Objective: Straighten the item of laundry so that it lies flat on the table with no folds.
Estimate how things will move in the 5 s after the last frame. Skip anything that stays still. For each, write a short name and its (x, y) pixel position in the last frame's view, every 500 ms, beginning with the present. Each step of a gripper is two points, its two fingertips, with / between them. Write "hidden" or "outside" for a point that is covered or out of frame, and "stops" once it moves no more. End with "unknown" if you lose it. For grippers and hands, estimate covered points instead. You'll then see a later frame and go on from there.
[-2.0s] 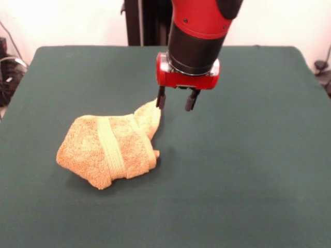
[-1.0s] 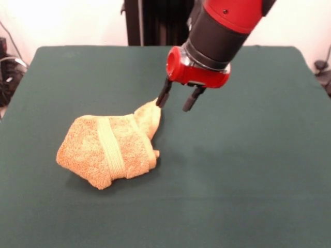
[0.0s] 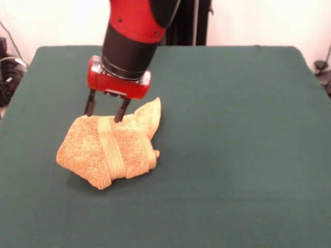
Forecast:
orange towel: (110, 146) (110, 146) (110, 146) (110, 146) (110, 146) (108, 148) (106, 151) (100, 155) (97, 158) stops
gripper: (115, 121)/(94, 116) (118, 125)/(97, 121) (137, 129)/(116, 124) (155, 131)/(134, 127) (155, 139)/(135, 135) (151, 149)/(132, 146) (149, 152)/(130, 148) (145, 156)/(125, 152) (142, 160)/(122, 156) stops

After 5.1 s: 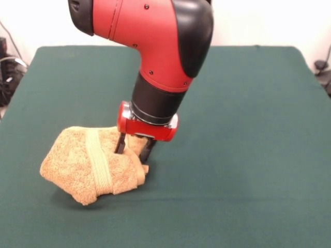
gripper: (139, 160)/(122, 156) (124, 159)/(124, 158) (124, 159)/(124, 159) (124, 157)/(123, 156) (126, 143)/(125, 143) (140, 135)/(118, 130) (148, 127)/(126, 123) (156, 130)/(136, 127) (157, 133)/(137, 131) (145, 137)/(126, 135) (145, 145)/(125, 142)

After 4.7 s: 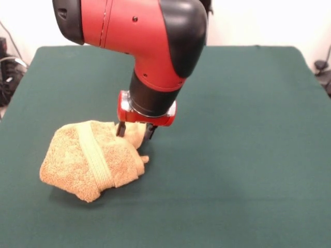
orange towel: (94, 156) (92, 160) (91, 161) (90, 162) (90, 160) (90, 157) (96, 143) (100, 133) (95, 118) (91, 104) (95, 104)
gripper: (145, 140)/(125, 138) (143, 147)/(123, 145) (135, 147)/(127, 146) (131, 146)/(130, 146) (132, 141)/(131, 141) (129, 128)/(128, 128) (127, 104)/(127, 104) (121, 90)/(120, 90) (111, 72)/(110, 72) (110, 54)/(110, 54) (115, 57)/(114, 57)

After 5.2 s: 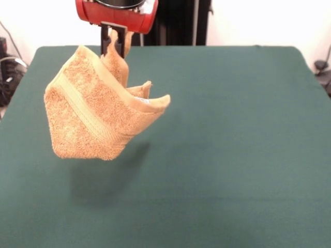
orange towel: (97, 105) (100, 101) (111, 97) (151, 89) (203, 86) (199, 85) (160, 96) (119, 115) (102, 133) (102, 138) (100, 142)
gripper: (115, 57)/(115, 57) (116, 53)/(115, 53) (129, 50)/(129, 50) (176, 44)/(175, 44) (222, 41)/(221, 41) (218, 39)/(217, 39) (180, 50)/(179, 50) (136, 72)/(135, 72) (122, 90)/(121, 90) (121, 95)/(120, 95) (118, 98)/(118, 98)

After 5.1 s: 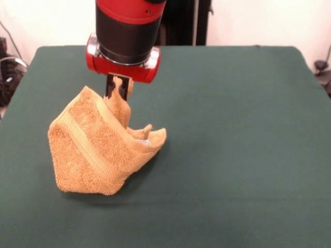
orange towel: (99, 143) (93, 152) (86, 158) (82, 152) (91, 157) (92, 157) (92, 157) (92, 157) (92, 157) (93, 157) (97, 156)
gripper: (118, 99)/(117, 98) (111, 112)/(110, 112) (106, 116)/(105, 116) (103, 110)/(103, 110) (101, 94)/(77, 87) (89, 84)/(65, 77) (82, 81)/(58, 74) (65, 82)/(41, 74) (70, 97)/(46, 90) (111, 122)/(89, 118) (141, 142)/(121, 140)

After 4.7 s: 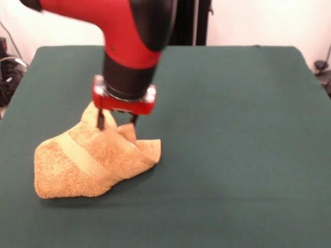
gripper: (123, 129)/(101, 126) (144, 146)/(123, 144) (140, 147)/(119, 145) (135, 143)/(113, 140) (124, 115)/(100, 110) (120, 110)/(93, 104) (128, 130)/(100, 124) (140, 145)/(114, 140) (147, 152)/(124, 149) (150, 156)/(128, 153) (146, 158)/(124, 155)

